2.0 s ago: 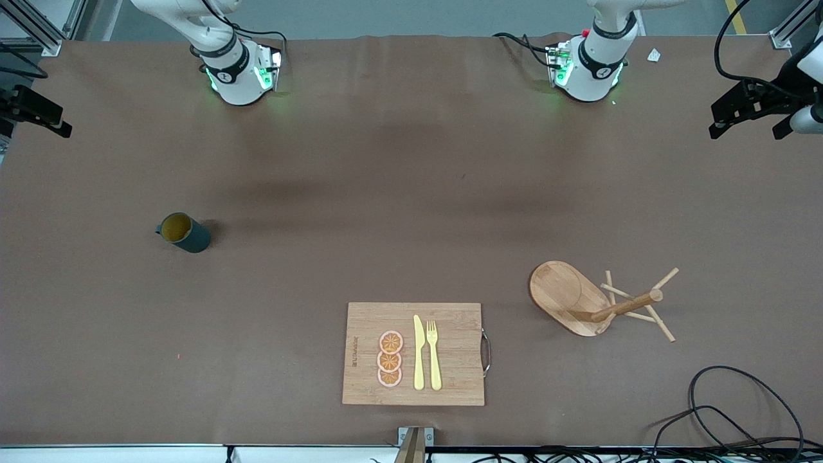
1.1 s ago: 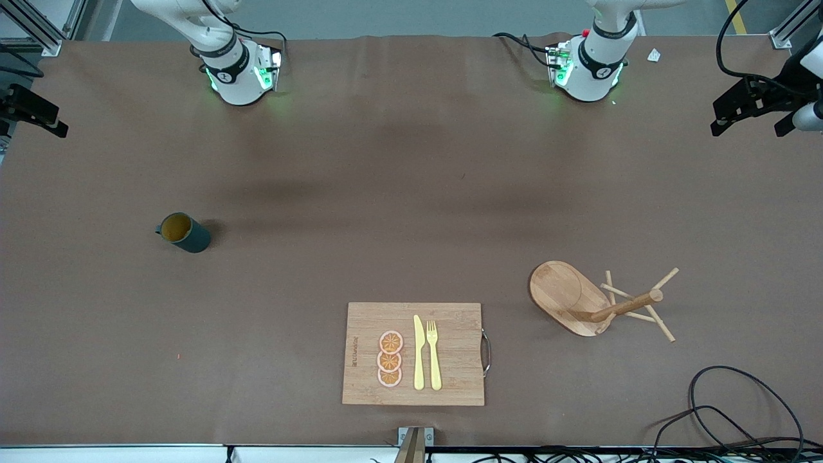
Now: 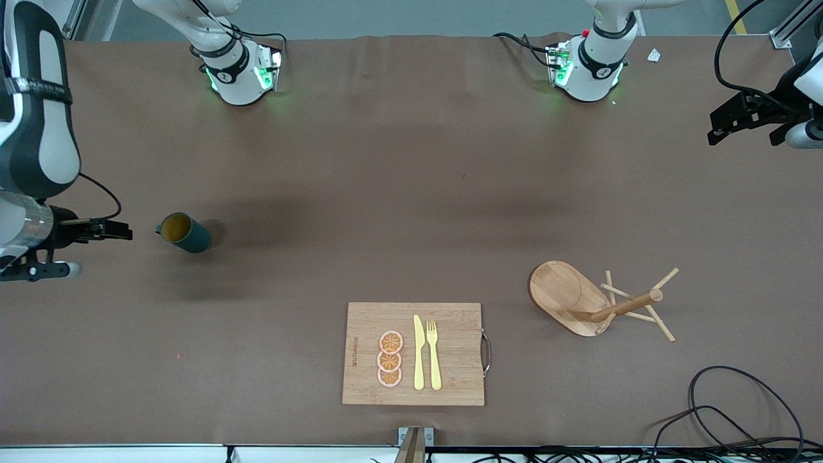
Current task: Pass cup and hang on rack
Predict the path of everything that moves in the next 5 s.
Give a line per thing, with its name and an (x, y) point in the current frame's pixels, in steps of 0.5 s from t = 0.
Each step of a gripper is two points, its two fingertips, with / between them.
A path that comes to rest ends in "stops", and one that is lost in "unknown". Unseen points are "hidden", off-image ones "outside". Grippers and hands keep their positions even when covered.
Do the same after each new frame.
dark teal cup with yellow interior: (184, 233) (185, 233) (187, 232) (190, 232) (208, 229) (267, 221) (324, 214) (361, 219) (398, 224) (410, 226) (414, 226)
robot's left gripper: (711, 141)/(768, 141) (710, 141)/(767, 142) (706, 145)/(763, 146) (705, 148)/(761, 148) (701, 151)/(756, 152) (698, 155)/(754, 157) (694, 160)/(748, 161) (688, 160)/(743, 163) (678, 161)/(732, 165) (656, 163)/(709, 166) (647, 169)/(700, 172)
robot's right gripper: (87, 238)/(128, 235) (126, 245)/(160, 233) (145, 244)/(175, 231) (165, 239)/(170, 236) (173, 234)/(174, 233) (224, 224)/(226, 224) (307, 212)/(308, 212) (362, 221)/(363, 221) (386, 224)/(387, 224) (402, 224)/(403, 224) (399, 225)/(406, 226)

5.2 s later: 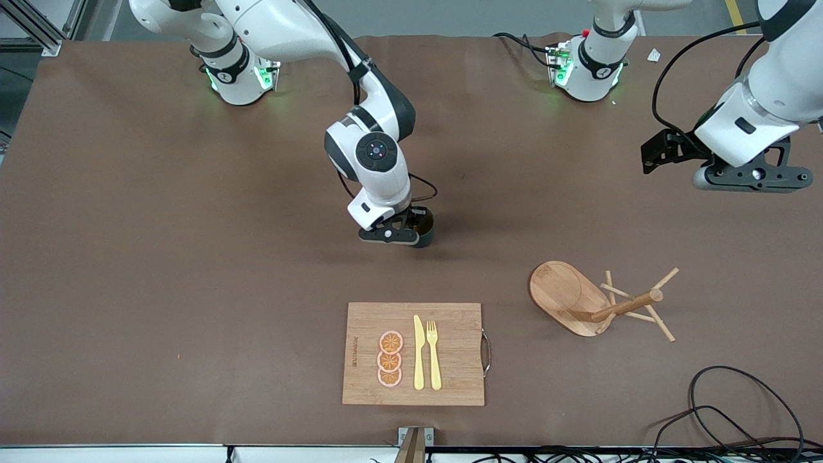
robot's left gripper: (646, 169)/(699, 172) (601, 179)/(652, 182) (509, 189)/(557, 188) (426, 207)/(468, 199) (384, 206)/(419, 192) (375, 204)/(405, 188) (381, 211)/(408, 195) (390, 219)/(408, 207) (392, 224)/(410, 213) (400, 223)/(413, 214) (404, 221)/(410, 217)
robot's right gripper: (391, 227)/(411, 227) (321, 226)/(360, 229) (181, 235)/(224, 235) (87, 223)/(133, 222) (51, 211)/(100, 212) (42, 207)/(92, 208) (44, 208)/(94, 209) (34, 192)/(84, 195) (23, 157)/(75, 160) (12, 144)/(67, 147) (14, 141)/(67, 144)

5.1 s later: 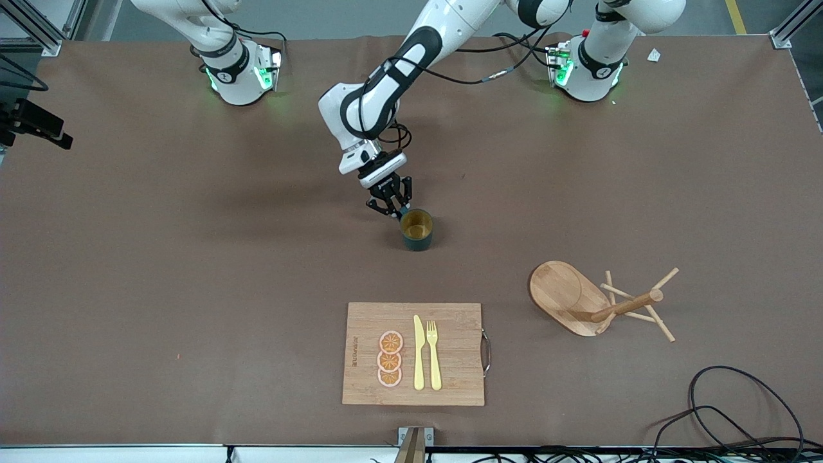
dark teal cup with yellow interior: (415, 229) (427, 231) (456, 239) (500, 255) (529, 266) (550, 268) (567, 274) (579, 282) (589, 286) stops
robot's left gripper: (403, 221)/(409, 217) (402, 223)/(409, 218) (431, 218)/(438, 211) (485, 240)/(491, 233) (530, 262)/(533, 253) (558, 262)/(559, 252) (577, 277)/(578, 266) (588, 285)/(588, 275) (595, 290)/(595, 280) (595, 290)/(594, 280) (602, 292)/(601, 282)

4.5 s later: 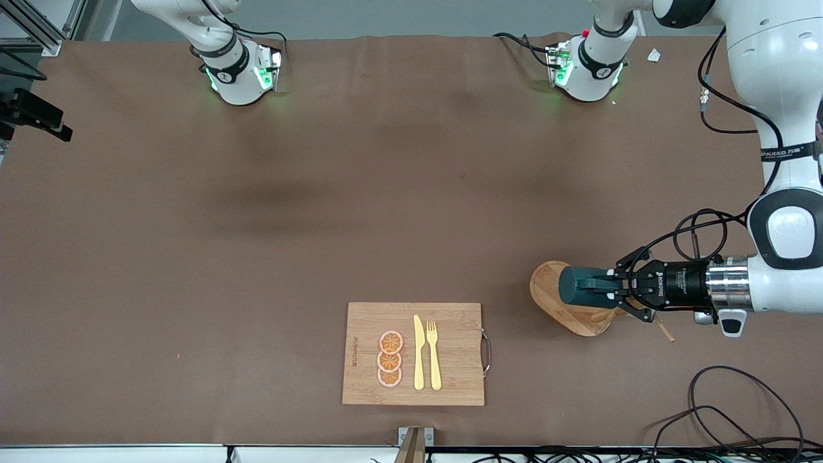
robot's left gripper: (595, 290)/(595, 280) (602, 292)/(601, 282) (607, 294)/(607, 283) (608, 294)/(608, 284) (612, 304)/(611, 276) (621, 315)/(617, 269) (637, 308)/(631, 258) (620, 268)/(629, 226) (640, 243)/(676, 221) (659, 208)/(709, 201) (674, 150)/(726, 148)

